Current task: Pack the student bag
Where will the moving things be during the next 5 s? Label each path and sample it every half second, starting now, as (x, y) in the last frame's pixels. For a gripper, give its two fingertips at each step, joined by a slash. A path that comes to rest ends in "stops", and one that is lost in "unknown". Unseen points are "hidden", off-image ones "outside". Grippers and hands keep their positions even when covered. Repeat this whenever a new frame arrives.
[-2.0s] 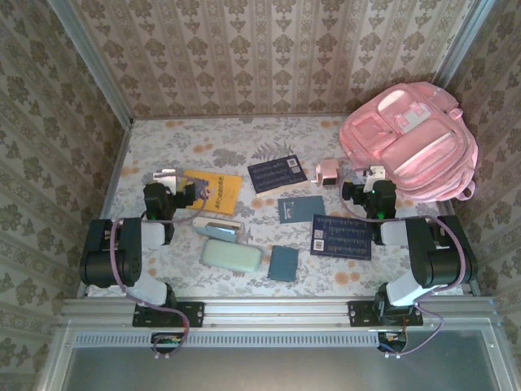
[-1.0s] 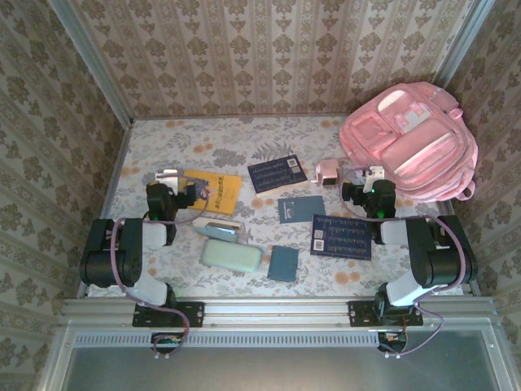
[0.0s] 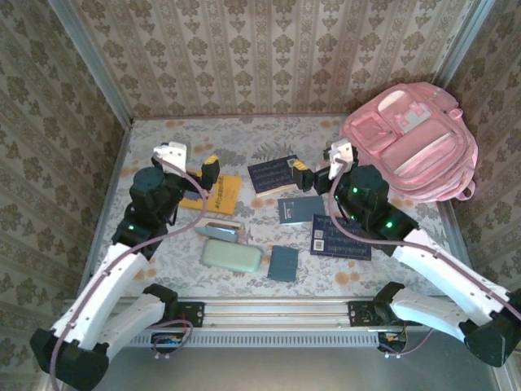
pink backpack: (409, 141) (409, 141) (409, 141) (409, 141) (409, 141) (409, 140) (407, 139) (401, 138) (383, 133) (326, 130) (264, 134)
robot's left gripper: (178, 148)/(212, 156) (181, 197)/(211, 193) (203, 213)/(231, 209) (202, 201)/(231, 202) (199, 200)/(228, 200) (195, 199)/(224, 198) (192, 198)/(222, 196) (191, 198)/(221, 196) (189, 197)/(218, 196) (185, 197)/(215, 195) (170, 194)/(203, 190)
robot's right gripper: (299, 160)/(332, 146) (313, 176)/(343, 175) (323, 195)/(353, 202) (391, 158)/(409, 183) (406, 153)/(417, 177) (405, 158)/(420, 179) (412, 170)/(416, 175) (407, 156)/(407, 157) (386, 115)/(387, 116) (331, 115)/(332, 115) (282, 131)/(283, 131)

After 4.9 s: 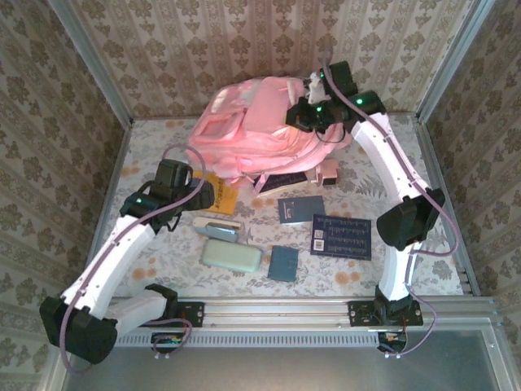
pink backpack: (265, 130) (263, 147) (261, 163) (260, 173) (260, 174) (260, 173) (258, 169) stops
robot's left gripper: (174, 195)/(206, 192) (182, 188)/(212, 186) (246, 159)/(266, 155) (273, 162)/(286, 156) (286, 170)/(293, 167) (286, 178)/(289, 177) (279, 157)/(280, 157) (276, 148)/(276, 147) (275, 149)/(276, 149) stops
robot's right gripper: (287, 121)/(287, 122) (285, 170)/(285, 171) (282, 162)/(301, 169) (317, 160)/(328, 166) (323, 180)/(326, 181) (315, 185)/(317, 185) (287, 223)/(295, 217) (276, 221)/(282, 217) (269, 214)/(277, 209) (266, 213)/(274, 209) (266, 209)/(267, 209)

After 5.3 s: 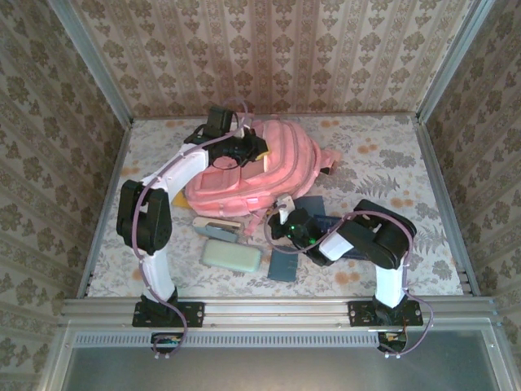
pink backpack: (253, 169) (250, 172) (247, 172) (250, 170) (250, 175) (240, 170) (232, 165) (227, 165) (222, 167) (217, 169) (228, 169)
yellow book: (200, 192) (199, 193) (197, 194) (197, 194) (196, 194) (192, 193) (189, 192) (188, 192) (186, 192) stops
robot's left gripper: (269, 151)/(269, 151) (266, 158)/(266, 158) (262, 157)/(262, 157) (258, 150)/(258, 150) (259, 144)/(271, 147) (202, 164)/(218, 157) (195, 213)/(203, 192) (205, 201)/(207, 191) (199, 193)/(199, 193) (194, 194)/(194, 194) (194, 182)/(194, 182)
robot's right gripper: (269, 211)/(269, 211) (280, 213)/(280, 212) (300, 201)/(301, 201) (300, 197)/(300, 197) (286, 213)/(286, 213) (256, 213)/(256, 213) (227, 208)/(228, 208) (225, 216)/(225, 216) (236, 222)/(236, 222) (257, 213)/(257, 213) (265, 207)/(266, 207)

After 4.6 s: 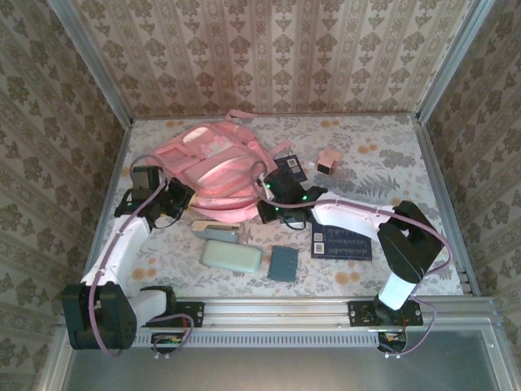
pink backpack: (217, 169) (231, 169) (245, 168) (260, 167) (260, 167) (260, 166) (258, 166) (255, 167) (253, 167) stops
robot's left gripper: (193, 193)/(193, 193) (200, 171)/(200, 171) (197, 160)/(211, 150) (209, 213)/(219, 197) (222, 210)/(229, 198) (222, 199)/(222, 199) (216, 196)/(216, 196) (212, 193)/(212, 193) (210, 192)/(210, 191) (210, 191)/(210, 191) (221, 193)/(221, 192)
robot's right gripper: (262, 208)/(262, 208) (267, 208)/(267, 208) (258, 217)/(259, 217) (238, 220)/(238, 220) (237, 220)/(237, 220) (241, 221)/(241, 221) (259, 219)/(260, 219) (279, 217)/(279, 217) (297, 206)/(298, 206) (305, 196)/(308, 196) (297, 177)/(309, 180)

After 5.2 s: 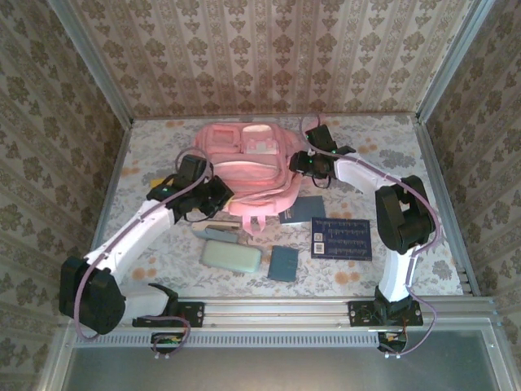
mint green pencil case: (231, 256) (231, 256) (231, 256) (231, 256) (231, 256) (234, 257) (241, 222) (245, 202) (250, 199) (254, 190) (258, 182)
robot's left gripper: (231, 197)/(232, 196) (256, 194)/(271, 189) (220, 194)/(236, 191) (179, 210)/(193, 200) (184, 211)/(195, 203) (185, 212)/(195, 203) (198, 202)/(209, 187) (227, 200)/(238, 187) (240, 186)/(246, 180) (239, 180)/(244, 174) (243, 170)/(246, 164)
robot's right gripper: (293, 166)/(307, 170) (305, 164)/(321, 167) (285, 206)/(299, 204) (240, 257)/(254, 233) (241, 269)/(252, 242) (246, 270)/(253, 250) (251, 239)/(264, 222) (251, 224)/(267, 211) (251, 219)/(271, 206) (277, 195)/(301, 192) (274, 184)/(280, 197)

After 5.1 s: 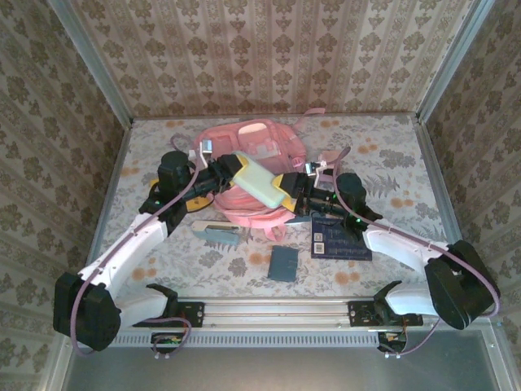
pink backpack: (250, 171) (250, 171) (250, 171) (250, 171) (250, 171) (250, 171) (250, 171) (247, 167) (246, 163) (246, 160) (248, 157)
mint green pencil case: (259, 180) (262, 182) (275, 184) (300, 181) (314, 184) (313, 189) (313, 191) (317, 191) (306, 184) (294, 178) hidden
yellow book: (182, 194) (182, 194) (182, 194) (182, 194) (182, 194) (182, 194) (182, 194) (182, 194) (182, 200) (182, 206) (182, 206)
robot's left gripper: (244, 169)/(247, 162) (251, 170)/(253, 163) (244, 179)/(253, 167) (241, 159)/(258, 158) (252, 172)/(262, 172) (259, 184)/(264, 185) (255, 187)/(261, 188) (256, 163)/(256, 163) (239, 118)/(240, 118) (244, 114)/(244, 114) (246, 110)/(246, 110)
robot's right gripper: (273, 182)/(277, 196) (273, 182)/(273, 189) (283, 185)/(283, 191) (323, 180)/(324, 187) (325, 184)/(327, 191) (324, 188)/(326, 195) (324, 189)/(325, 197) (327, 191)/(330, 197) (327, 189)/(331, 195) (291, 172)/(296, 179) (239, 156)/(248, 166)

